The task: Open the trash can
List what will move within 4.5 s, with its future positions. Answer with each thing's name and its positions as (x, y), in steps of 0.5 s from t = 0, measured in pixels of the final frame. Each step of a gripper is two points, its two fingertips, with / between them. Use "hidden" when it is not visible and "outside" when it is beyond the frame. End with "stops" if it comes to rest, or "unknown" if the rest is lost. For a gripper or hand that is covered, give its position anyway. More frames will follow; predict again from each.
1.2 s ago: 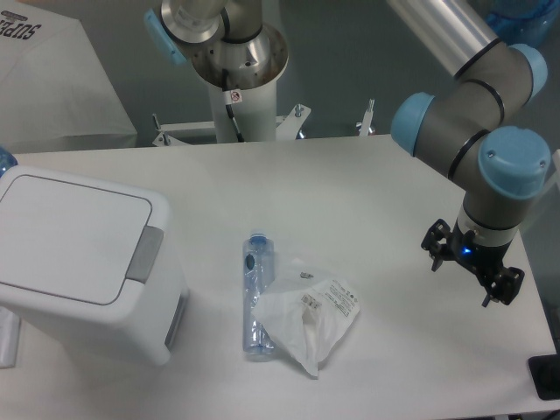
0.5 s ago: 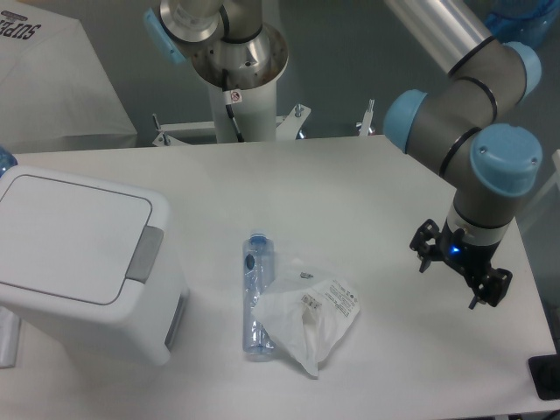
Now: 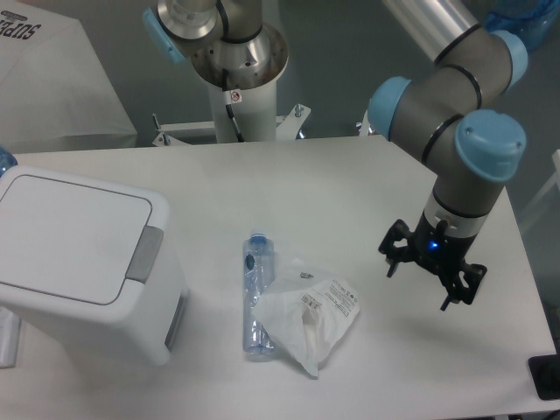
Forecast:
white trash can lid: (70, 239) (70, 239) (70, 239) (70, 239) (70, 239) (70, 239) (30, 213) (3, 201) stops
gripper: (443, 307)/(394, 276) (409, 305)/(355, 279) (319, 301)/(266, 267) (264, 290)/(208, 252) (219, 295)/(164, 253) (206, 300)/(154, 258) (199, 301)/(148, 260) (200, 300)/(147, 259) (295, 294)/(234, 259) (383, 306)/(323, 286)

